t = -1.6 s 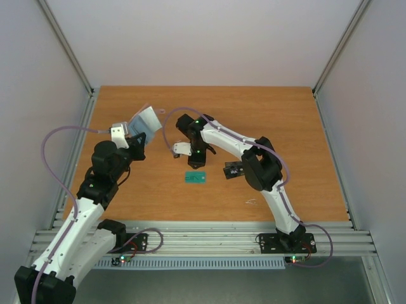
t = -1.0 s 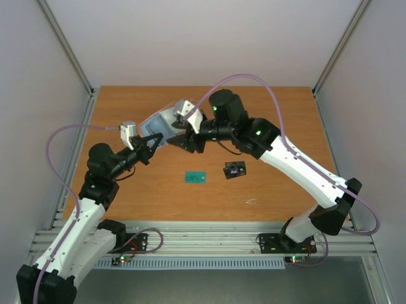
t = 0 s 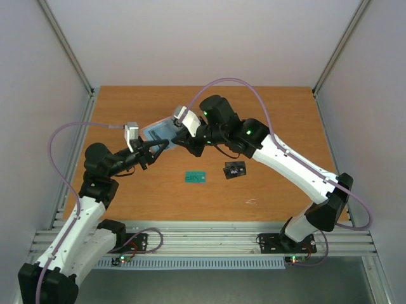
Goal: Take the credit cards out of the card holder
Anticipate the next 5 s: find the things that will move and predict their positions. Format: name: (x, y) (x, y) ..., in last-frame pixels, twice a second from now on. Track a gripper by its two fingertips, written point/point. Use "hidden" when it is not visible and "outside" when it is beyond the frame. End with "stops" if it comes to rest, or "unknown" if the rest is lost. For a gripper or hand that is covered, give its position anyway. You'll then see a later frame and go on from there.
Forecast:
pink card holder with clear sleeves: (162, 133) (160, 130) (157, 127) (157, 127) (162, 127) (163, 128) (155, 127) (158, 132) (165, 131) (170, 132) (173, 132)
blue credit card: (160, 135) (157, 133) (153, 131) (154, 130) (160, 131) (160, 131) (149, 130) (154, 135) (163, 133) (169, 134) (172, 134)
robot's left gripper: (165, 138)/(168, 142) (167, 141)/(169, 144) (159, 135)/(160, 136) (158, 138)/(159, 139) (162, 137)/(163, 138) (161, 135)/(162, 136) (143, 138)/(145, 138) (154, 138)/(155, 138) (163, 137)/(164, 138) (165, 138)/(166, 141) (166, 140)/(167, 141)
robot's right gripper: (174, 140)/(175, 138) (179, 144)/(179, 144) (193, 134)/(195, 127) (174, 134)/(178, 122) (164, 132)/(168, 126) (181, 123)/(182, 120) (175, 141)/(177, 134) (164, 132)/(165, 129) (173, 136)/(173, 134) (179, 138)/(179, 138) (183, 137)/(183, 137)

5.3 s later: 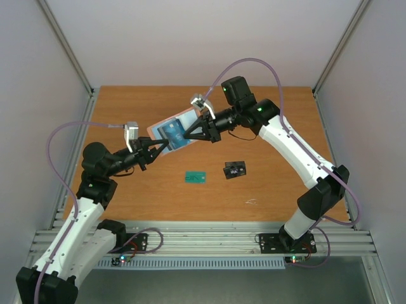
pink card holder with clear sleeves: (174, 131) (168, 126) (146, 128) (143, 129) (144, 129) (148, 127) (163, 122) (164, 122) (164, 125) (160, 135) (159, 137)
blue credit card: (174, 134) (195, 123) (194, 167) (194, 199) (195, 204) stops
black credit card: hidden hidden hidden hidden hidden hidden (163, 127) (164, 127) (163, 130) (159, 136) (154, 138)
robot's left gripper: (166, 139)/(167, 140) (164, 137)/(165, 138) (137, 140)/(138, 139) (137, 140)/(138, 140) (137, 140)/(139, 140) (141, 138)/(143, 138) (158, 133)/(159, 134) (160, 133)/(160, 134) (160, 137)/(161, 137) (144, 141)/(145, 142) (141, 143)/(142, 144)
robot's right gripper: (185, 136)/(185, 136) (204, 124)/(204, 124) (201, 163)/(201, 163) (200, 200)/(200, 200) (200, 200)/(199, 197) (191, 172)/(189, 159) (171, 144)/(176, 127) (171, 137)/(173, 131) (200, 118)/(206, 113) (170, 141)/(173, 131) (160, 133)/(163, 125)

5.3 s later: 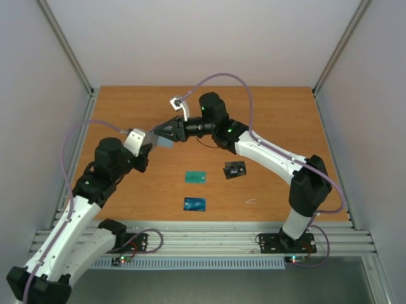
pink card holder with clear sleeves: (159, 137) (165, 130) (168, 128) (170, 130) (172, 132) (171, 132) (164, 133) (154, 134) (154, 135) (156, 135) (168, 136)
black credit card: (152, 138) (161, 134) (166, 133) (169, 136) (173, 136) (187, 129) (211, 138) (236, 166) hidden hidden (232, 168)
robot's left gripper: (149, 144)/(150, 145) (159, 138)/(160, 139) (163, 138)/(164, 139) (162, 138)/(164, 141) (163, 139)/(164, 140) (163, 139)/(164, 140) (151, 139)/(152, 139) (147, 142)/(148, 142) (147, 142)/(148, 142) (148, 142)/(149, 142) (161, 141)/(161, 142)
robot's right gripper: (156, 133)/(158, 128) (174, 128)/(175, 124) (174, 133)/(174, 131) (177, 135)/(177, 135) (184, 135)/(184, 135) (191, 130)/(191, 130) (220, 127)/(220, 127) (237, 164)/(237, 164) (233, 162)/(233, 162) (240, 174)/(234, 165) (211, 139)/(216, 114)

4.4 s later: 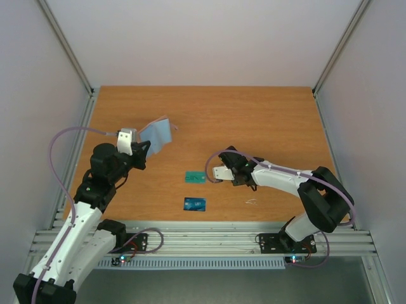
pink card holder with clear sleeves: (155, 135) (167, 135) (176, 142) (186, 126) (192, 138) (195, 147) stops
robot's left gripper: (148, 142)/(149, 142) (159, 141)/(160, 142) (165, 145)/(166, 146) (138, 137)/(154, 137) (125, 158)/(143, 152) (118, 159)/(138, 151) (107, 155)/(130, 147) (103, 159)/(126, 153) (113, 144)/(136, 140) (122, 139)/(144, 140) (122, 139)/(145, 140)
robot's right gripper: (239, 173)/(235, 166) (217, 143)/(219, 124) (184, 145)/(184, 126) (195, 122)/(195, 122) (193, 135)/(194, 135) (212, 132)/(228, 133) (271, 122)/(294, 118) (272, 150)/(295, 148) (270, 145)/(292, 142) (268, 141)/(289, 137) (267, 142)/(289, 138)

